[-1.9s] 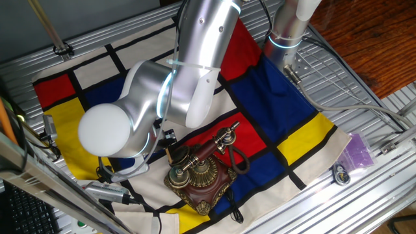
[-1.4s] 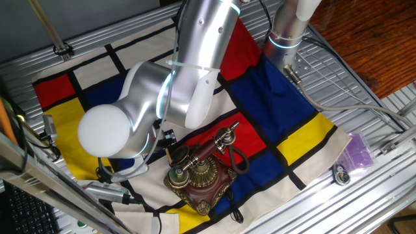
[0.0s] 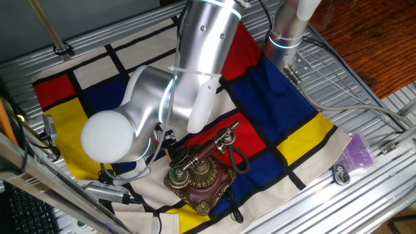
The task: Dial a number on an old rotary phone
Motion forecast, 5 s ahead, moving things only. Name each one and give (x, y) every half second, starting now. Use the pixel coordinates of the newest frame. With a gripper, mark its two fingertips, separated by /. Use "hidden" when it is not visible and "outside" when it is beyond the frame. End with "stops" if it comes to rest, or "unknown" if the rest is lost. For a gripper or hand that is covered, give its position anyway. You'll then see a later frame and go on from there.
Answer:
wooden stick: (167, 153) (167, 153) (167, 153) (168, 153) (168, 152) (167, 152) (167, 151) (167, 151) (166, 149) (165, 145) (164, 136)
gripper: (166, 144)/(164, 144) (166, 144)/(164, 144) (166, 143)/(164, 144) (166, 144)/(164, 145) (166, 144)/(164, 144) (166, 143)/(164, 144) (166, 143)/(164, 144) (166, 143)/(164, 144) (165, 142)/(163, 142) (165, 137)/(164, 138) (166, 128)/(164, 128)

